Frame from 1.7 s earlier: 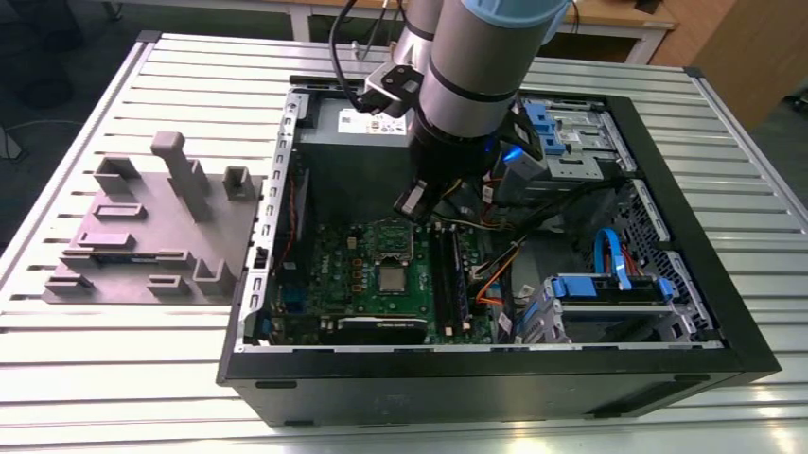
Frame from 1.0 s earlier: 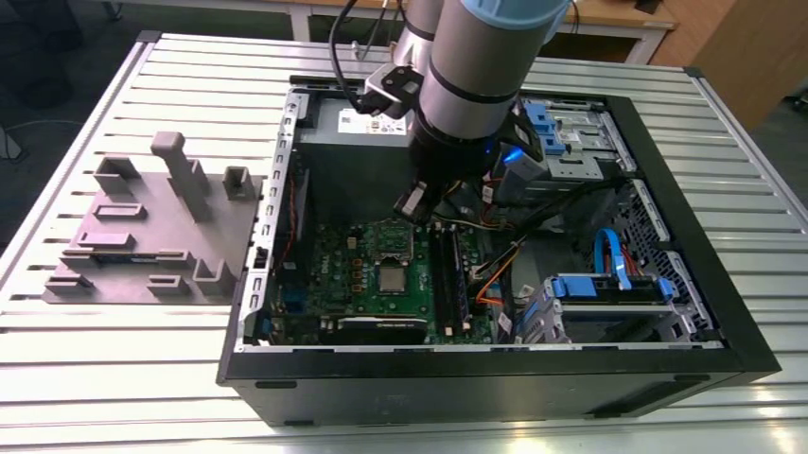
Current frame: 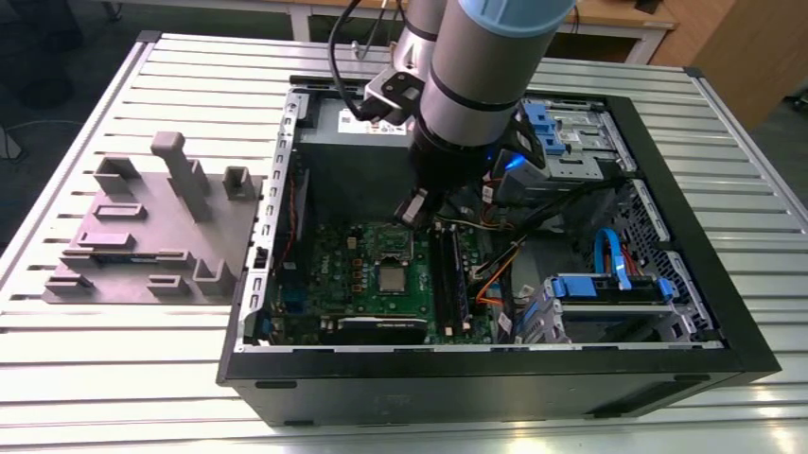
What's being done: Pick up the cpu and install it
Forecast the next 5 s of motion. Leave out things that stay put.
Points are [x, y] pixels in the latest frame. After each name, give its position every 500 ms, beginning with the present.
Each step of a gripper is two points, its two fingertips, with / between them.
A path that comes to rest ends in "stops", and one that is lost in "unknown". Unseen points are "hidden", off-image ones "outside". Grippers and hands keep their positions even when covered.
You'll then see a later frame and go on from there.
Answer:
metal CPU socket cover plate: [393, 243] [393, 244] [393, 245] [393, 245] [393, 246] [393, 246] [393, 247] [393, 248] [393, 250] [393, 252] [392, 270]

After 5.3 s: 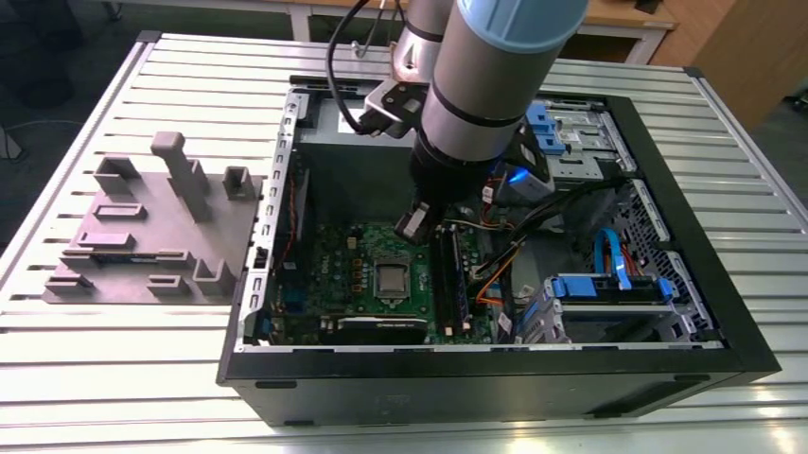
gripper: [423, 241]/[423, 241] [423, 242]/[423, 242] [423, 242]/[423, 242] [423, 243]/[423, 243] [423, 243]/[423, 243] [427, 240]/[427, 240] [432, 234]/[432, 234] [435, 228]/[435, 229] [435, 221]/[435, 221] stops

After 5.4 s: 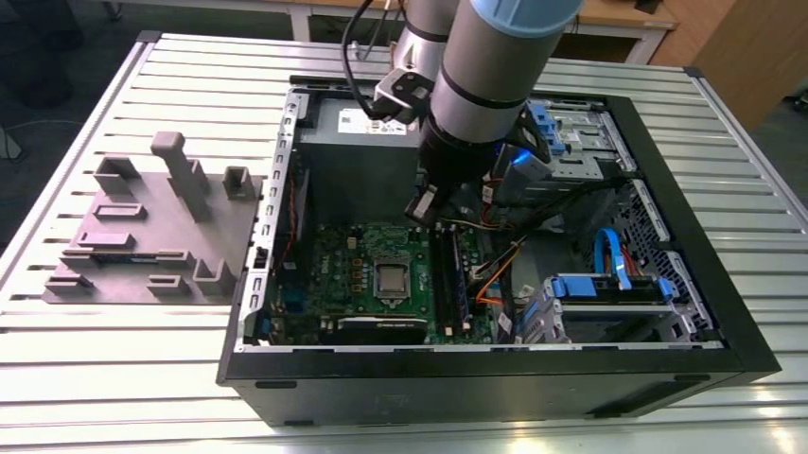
gripper: [429, 225]/[428, 225] [429, 231]/[429, 231] [427, 241]/[427, 241] [424, 243]/[424, 243] [424, 245]/[424, 245] [424, 248]/[424, 249] [424, 252]/[424, 252] [424, 253]/[424, 254] [423, 255]/[423, 255] stops

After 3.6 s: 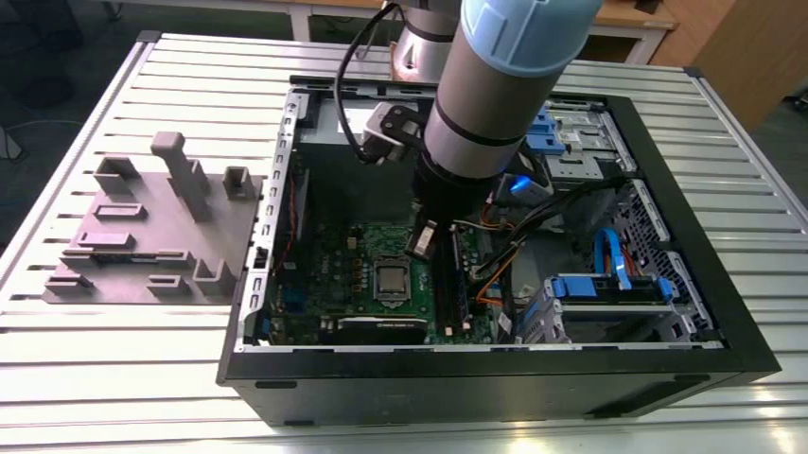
thin metal socket lever: [412, 259] [412, 260] [412, 262] [413, 264] [413, 266] [414, 268] [414, 270] [414, 272] stops
gripper: [424, 254]/[424, 254] [423, 255]/[423, 255] [422, 257]/[422, 257] [421, 261]/[421, 261] [421, 266]/[421, 266] [421, 271]/[421, 271] [421, 275]/[421, 275] [421, 279]/[421, 279] [420, 283]/[420, 283] stops

